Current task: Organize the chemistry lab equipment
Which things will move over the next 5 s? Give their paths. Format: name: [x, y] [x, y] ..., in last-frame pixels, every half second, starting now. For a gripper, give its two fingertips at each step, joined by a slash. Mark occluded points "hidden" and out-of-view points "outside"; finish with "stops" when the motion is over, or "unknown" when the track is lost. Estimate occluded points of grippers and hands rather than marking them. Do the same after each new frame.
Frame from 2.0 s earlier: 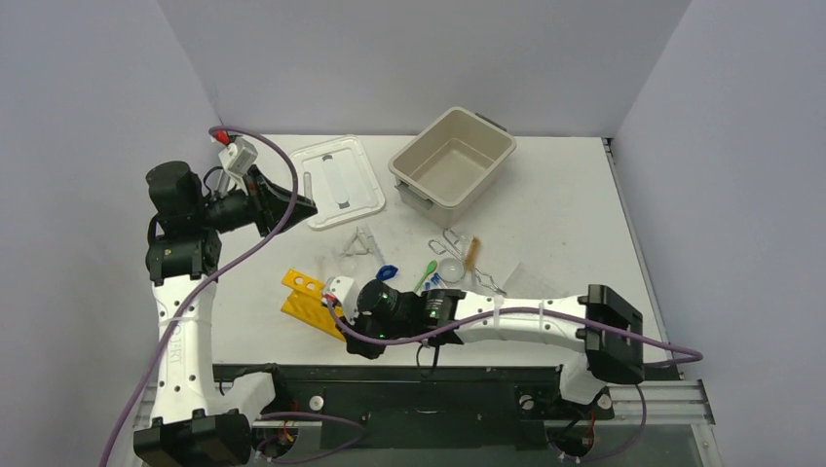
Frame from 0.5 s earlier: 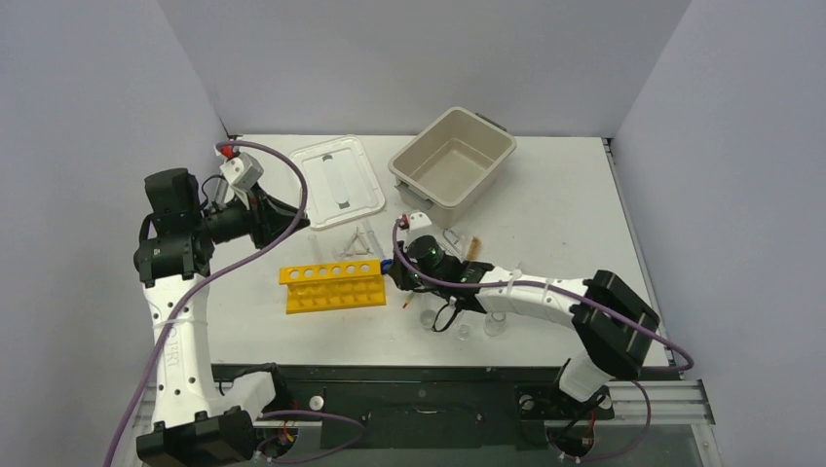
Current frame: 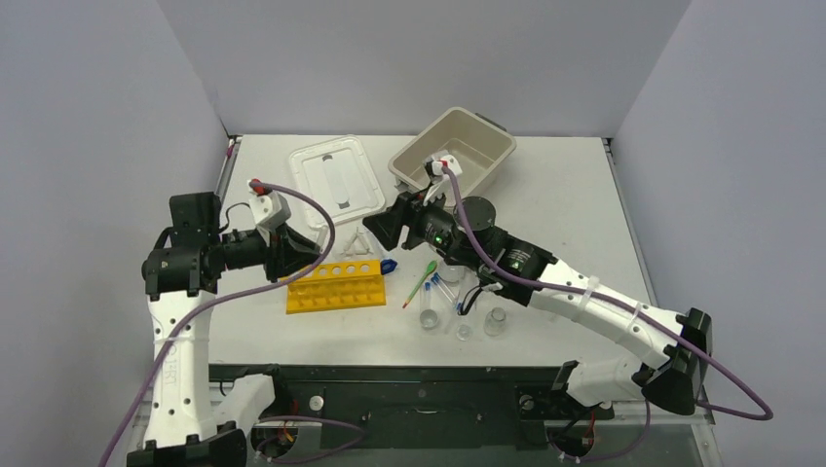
robot's left gripper: [322, 251]/[323, 254] [327, 264]/[328, 267] [326, 263]/[327, 265] [310, 242]/[326, 268] [235, 254]/[266, 264] [235, 264]/[267, 272] stops
robot's right gripper: [363, 226]/[379, 219] [323, 251]/[339, 238] [321, 252]/[324, 250] [332, 251]/[333, 251] [346, 276]/[348, 275] [308, 292]/[309, 291] [300, 289]/[301, 287] [298, 286]/[300, 284] [299, 284]/[300, 283] stops

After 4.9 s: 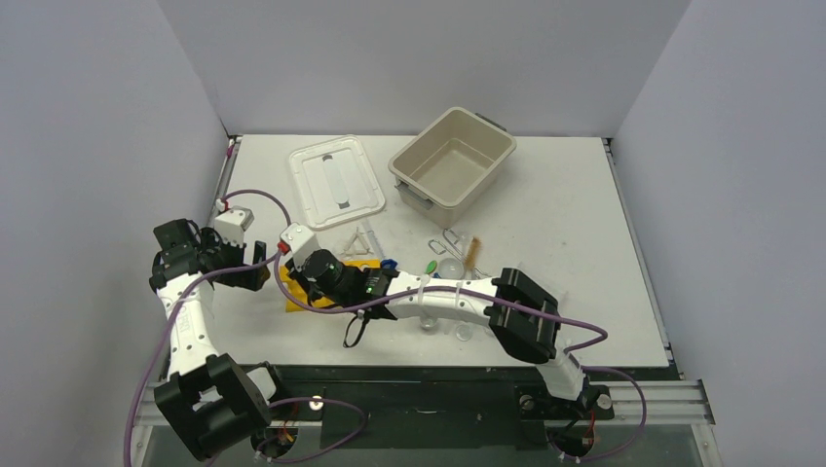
robot's left gripper: [240, 266]/[271, 274] [241, 267]/[271, 275] [237, 269]/[269, 276] [229, 256]/[261, 263] [234, 249]/[265, 256] [254, 242]/[283, 253] [262, 244]/[290, 254] [260, 245]/[289, 255] stops
robot's right gripper: [297, 279]/[298, 278] [298, 282]/[299, 280] [299, 283]/[301, 282] [300, 292]/[313, 280] [364, 258]/[375, 253] [440, 284]/[443, 284] [432, 294]/[437, 292] [414, 302]/[420, 301] [408, 303]/[417, 300] [404, 302]/[411, 299] [409, 309]/[414, 306]

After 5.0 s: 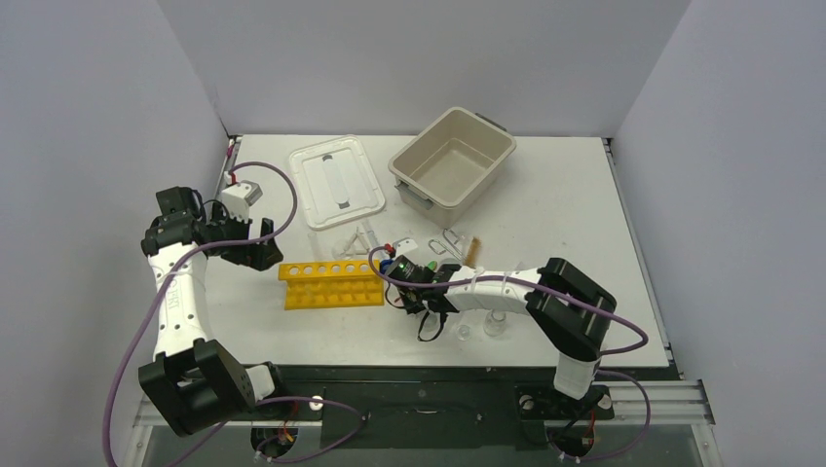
clear glass test tube: hidden [418, 294] [403, 272] [381, 247] [345, 220] [351, 212] [342, 218] [339, 219] stops
robot's left gripper: [254, 246]/[283, 257] [255, 244]/[285, 256] [260, 235]/[289, 252] [288, 232]/[308, 250] [320, 223]/[334, 247] [340, 221]/[355, 248] [345, 225]/[354, 241] [348, 237]/[349, 238] [345, 238]/[346, 239] [344, 242]/[345, 244] [342, 245]/[344, 247]
robot's right gripper: [410, 308]/[413, 307] [405, 295]/[406, 295] [394, 261]/[395, 261] [375, 255]/[376, 254] [338, 228]/[339, 228] [348, 215]/[349, 214] [333, 226]/[334, 226] [332, 227]/[333, 226] [328, 223]/[339, 218] [326, 222]/[333, 220] [329, 224]/[331, 223]

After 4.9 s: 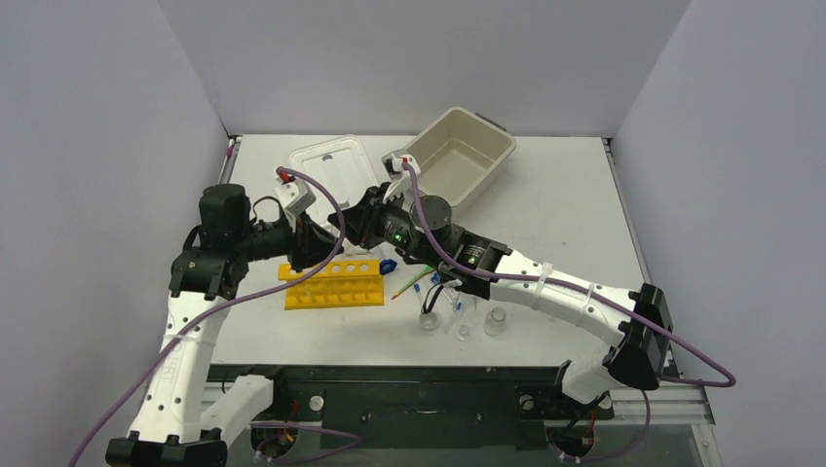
clear glass test tube: [336, 224] [342, 228] hidden hidden hidden [360, 245] stops
robot's left gripper: [343, 245]/[344, 247] [311, 219]/[336, 243] [255, 230]/[286, 237] stops
robot's right gripper: [328, 224]/[330, 223] [341, 253]/[343, 251] [336, 284]/[338, 283] [333, 279]/[335, 278] [336, 273]/[338, 272] stops

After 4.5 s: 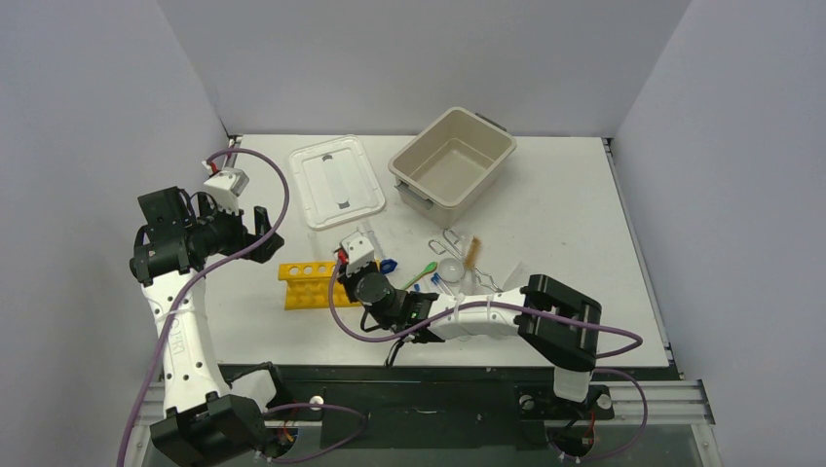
yellow test tube rack: [332, 285] [332, 285] [332, 285] [332, 285] [332, 285] [329, 285] [312, 287] [295, 288] [283, 290] [282, 289] [273, 283]
clear glass test tube: [315, 249] [315, 249] [315, 249] [315, 249] [315, 249] [312, 249] [293, 251] [277, 253] hidden hidden hidden
clear glass test tube: [360, 245] [360, 245] [360, 245] [360, 245] [360, 245] [357, 245] [339, 246] [324, 246] hidden hidden hidden
robot's left gripper: [250, 231]/[283, 240] [249, 231]/[283, 241] [248, 231]/[281, 241] [248, 232]/[282, 242] [250, 235]/[283, 245] [254, 248]/[285, 259] [249, 260]/[280, 274] [247, 261]/[279, 279] [300, 256]/[320, 284] [305, 253]/[327, 279] [280, 237]/[306, 260]
robot's right gripper: [339, 270]/[341, 269] [340, 272]/[342, 271] [339, 275]/[344, 272] [349, 266]/[361, 260] [453, 264]/[467, 263] [426, 266]/[432, 265] [371, 268]/[375, 267] [334, 270]/[337, 270] [377, 245]/[386, 245] [500, 234]/[511, 238] [538, 275]/[549, 282]

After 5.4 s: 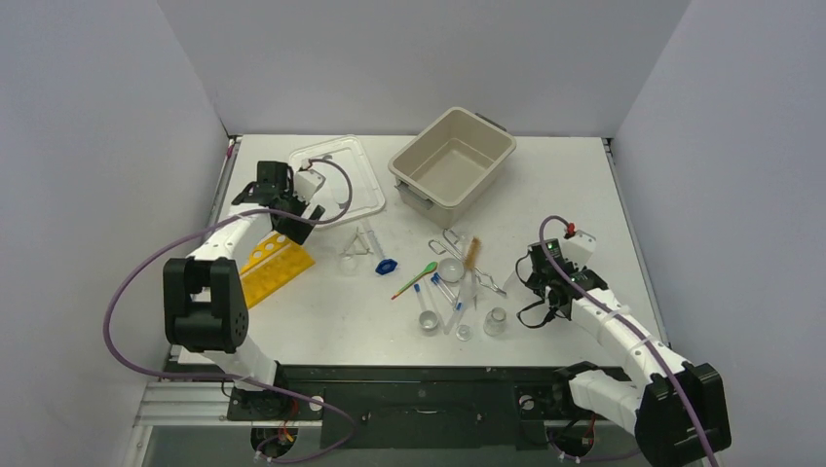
robot's left gripper: [274, 217]/[303, 236] [290, 209]/[320, 226] [293, 220]/[323, 236] [290, 223]/[321, 238] [282, 227]/[313, 239] [282, 231]/[313, 242] [283, 232]/[314, 243] [285, 232]/[316, 242] [310, 229]/[332, 243] [334, 221]/[348, 238] [349, 237]/[357, 251]
robot's right gripper: [535, 289]/[546, 296] [528, 286]/[536, 291] [502, 281]/[509, 283] [453, 242]/[466, 242] [403, 297]/[413, 294] [405, 296]/[414, 293] [409, 295]/[418, 293] [406, 286]/[406, 286] [370, 223]/[371, 223] [354, 210]/[355, 210] [343, 209]/[344, 209]

